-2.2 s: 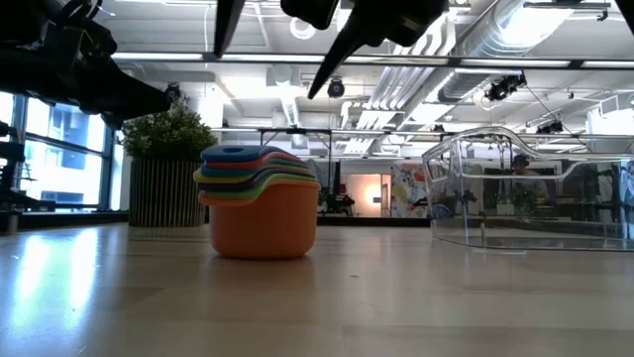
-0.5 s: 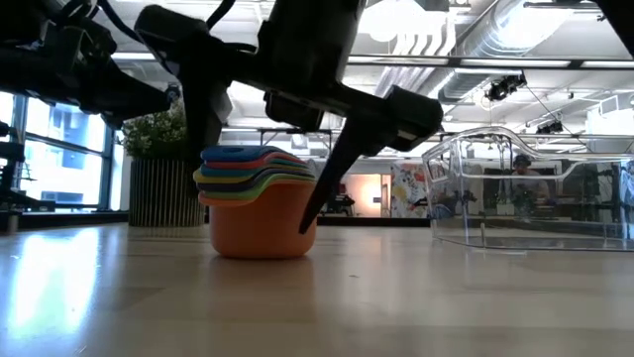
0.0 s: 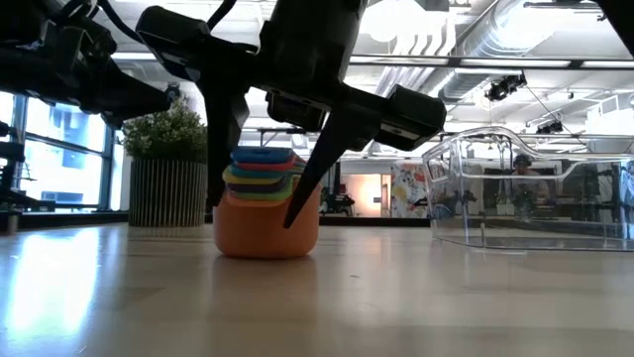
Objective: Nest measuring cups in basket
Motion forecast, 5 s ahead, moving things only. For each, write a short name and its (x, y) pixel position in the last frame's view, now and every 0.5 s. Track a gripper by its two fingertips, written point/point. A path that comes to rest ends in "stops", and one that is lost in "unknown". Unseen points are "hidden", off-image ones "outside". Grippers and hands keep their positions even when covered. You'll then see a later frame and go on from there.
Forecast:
stack of nested colorful measuring cups: (266, 202) (272, 204) (263, 202) (263, 201) (263, 202) (263, 203) (263, 203) (270, 203) (267, 199) (262, 194) (258, 188)
robot's right gripper: (219, 202)/(283, 223) (234, 207)/(291, 224) (217, 201)/(275, 220) (217, 200)/(272, 219) (220, 199)/(299, 223) (241, 161)/(325, 182) (233, 166)/(317, 188) (247, 195)/(322, 210) (257, 198)/(306, 208) (253, 197)/(295, 206) (244, 180)/(283, 191)

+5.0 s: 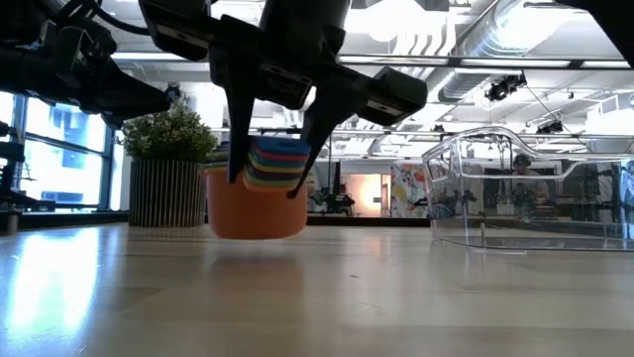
stack of nested colorful measuring cups: (258, 188) (272, 161) (324, 108) (384, 59) (461, 60) (532, 96) (556, 128) (548, 152) (543, 177) (544, 194) (551, 203)
robot's right gripper: (244, 180)/(283, 191) (248, 154)/(287, 165) (315, 95)/(349, 104) (387, 43)/(411, 49) (474, 46)/(494, 51) (559, 89)/(577, 95) (604, 127)/(616, 134) (592, 141)/(592, 148) (589, 173)/(583, 179) (600, 182)/(590, 189) (612, 180)/(598, 188)

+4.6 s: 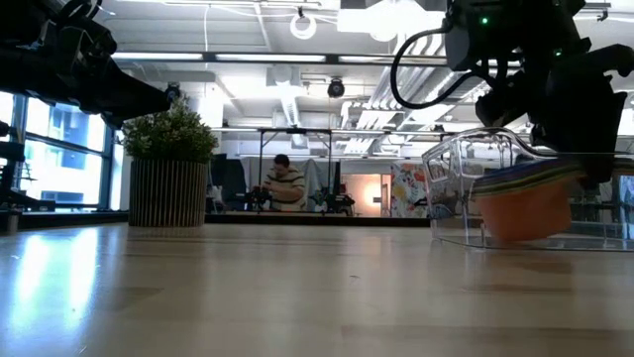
robot's right gripper: (600, 182)/(591, 188) (612, 177)/(597, 186) (521, 111)/(518, 125) (466, 36)/(462, 61) (497, 38)/(481, 64) (514, 46)/(496, 71) (513, 61)/(496, 83) (509, 78)/(493, 99) stops

